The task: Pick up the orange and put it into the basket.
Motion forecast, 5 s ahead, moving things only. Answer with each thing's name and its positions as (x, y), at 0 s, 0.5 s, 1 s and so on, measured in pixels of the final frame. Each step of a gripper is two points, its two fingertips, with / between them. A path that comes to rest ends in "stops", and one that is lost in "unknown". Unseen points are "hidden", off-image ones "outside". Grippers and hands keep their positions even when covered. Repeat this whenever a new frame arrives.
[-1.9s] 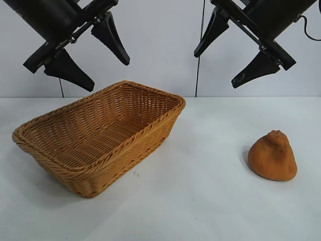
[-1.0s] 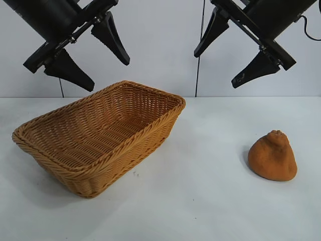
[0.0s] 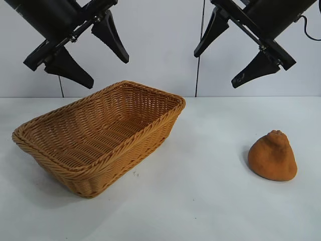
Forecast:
woven wicker basket: (99, 137) (99, 137) (99, 137) (105, 135) (117, 131) (131, 129) (148, 130) (151, 139) (146, 144) stops
left gripper: (91, 88)/(127, 62) (56, 118)/(96, 88) (22, 148)/(64, 114) (13, 164)/(51, 132) (37, 163)/(62, 138) (54, 148)/(76, 136) (63, 118)/(95, 121) (66, 125)/(99, 130) (61, 133)/(108, 127) (22, 94)/(58, 93) (0, 72)/(30, 73)
right gripper: (196, 56)/(234, 86) (195, 56)/(234, 87) (195, 56)/(234, 87) (195, 56)/(234, 87) (195, 57)/(234, 87) (195, 57)/(234, 88) (196, 59)/(235, 91) (196, 61)/(236, 93) stops

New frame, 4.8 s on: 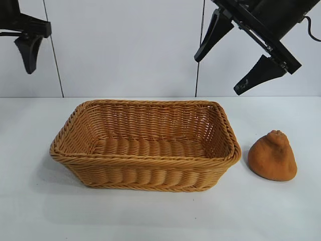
pear-shaped orange: (272, 157) (272, 157) (272, 157) (272, 157) (272, 157) (272, 157) (272, 157) (274, 146) (279, 120) (262, 50) (183, 70)
right gripper: (196, 61)/(236, 93) (196, 61)/(236, 94) (196, 61)/(236, 94) (195, 35)/(233, 67) (232, 34)/(277, 49) (255, 63)/(302, 71) (273, 96)/(320, 99) (259, 132)/(297, 137) (273, 117)/(291, 109) (257, 45)/(277, 39) (178, 65)/(198, 56)

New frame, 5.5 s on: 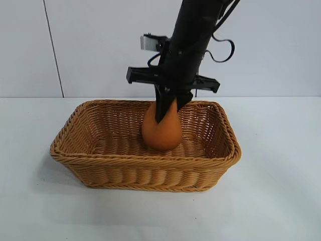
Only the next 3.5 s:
pear-shaped orange: (162, 126) (160, 145) stops
right gripper: (158, 123)/(173, 113) (140, 120)/(184, 121) (152, 58)/(200, 56) (230, 49)/(274, 47) (275, 54)/(320, 56) outside outside outside

